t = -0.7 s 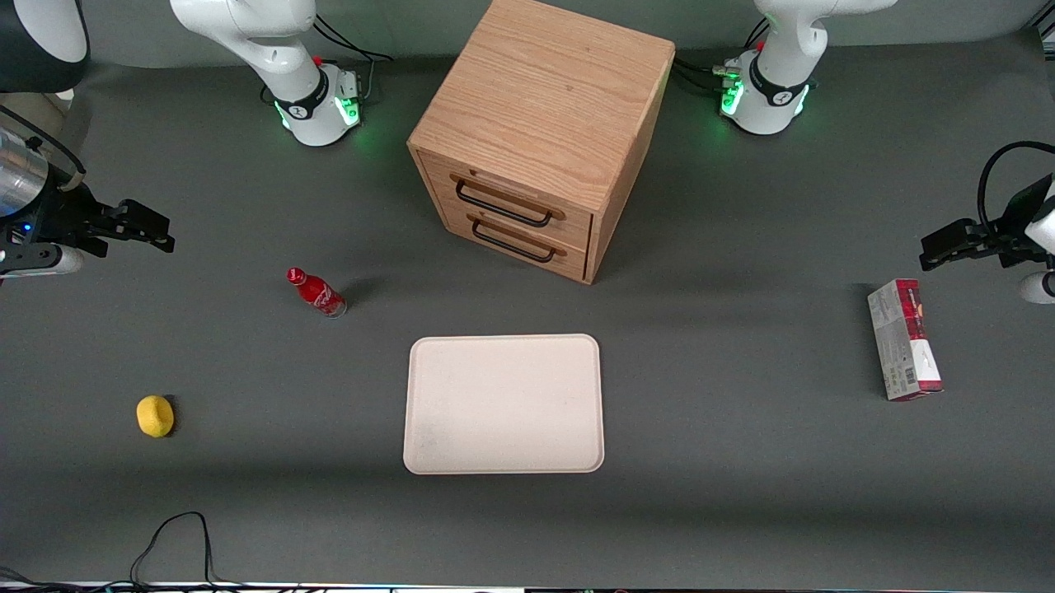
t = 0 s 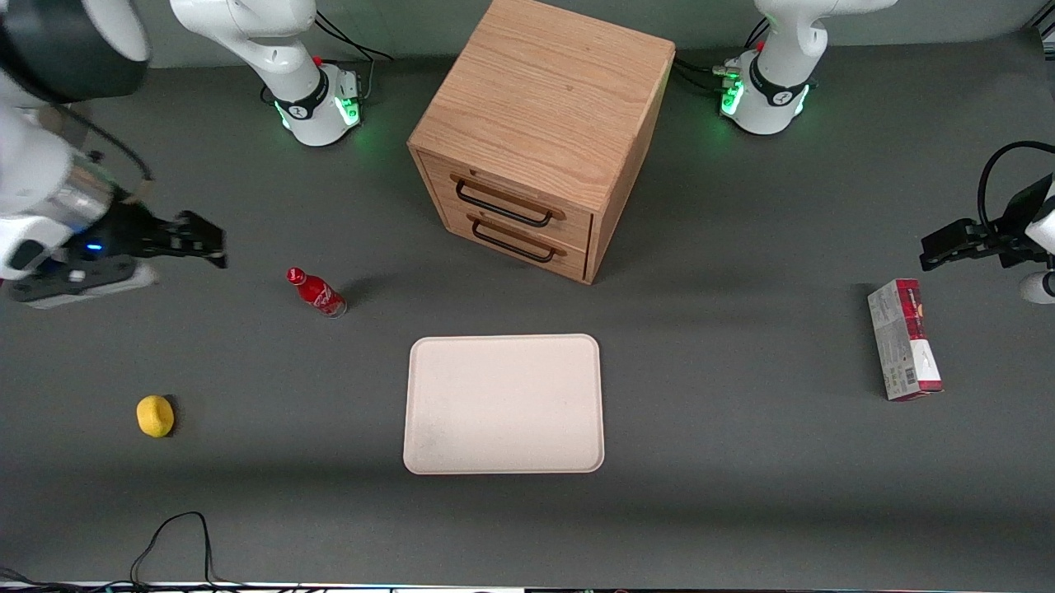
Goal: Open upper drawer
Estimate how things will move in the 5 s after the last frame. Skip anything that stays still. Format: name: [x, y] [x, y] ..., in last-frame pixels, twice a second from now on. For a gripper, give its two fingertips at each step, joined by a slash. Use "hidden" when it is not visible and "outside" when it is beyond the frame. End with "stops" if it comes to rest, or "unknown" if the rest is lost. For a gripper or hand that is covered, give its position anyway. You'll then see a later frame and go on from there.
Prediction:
upper wooden drawer with black handle: [506, 198] [506, 198] [506, 198] [506, 198] [506, 199] [500, 213] [488, 239] [477, 252] [464, 262] stops
gripper: [158, 278]/[222, 264] [372, 252]/[419, 213] [430, 223]/[468, 180] [462, 239]/[496, 200] [467, 248]/[498, 208] [451, 279]/[484, 240] [418, 338]/[456, 299] [398, 361]/[438, 324] [367, 370]/[410, 335] [331, 359]/[378, 326] [146, 317]/[206, 301]

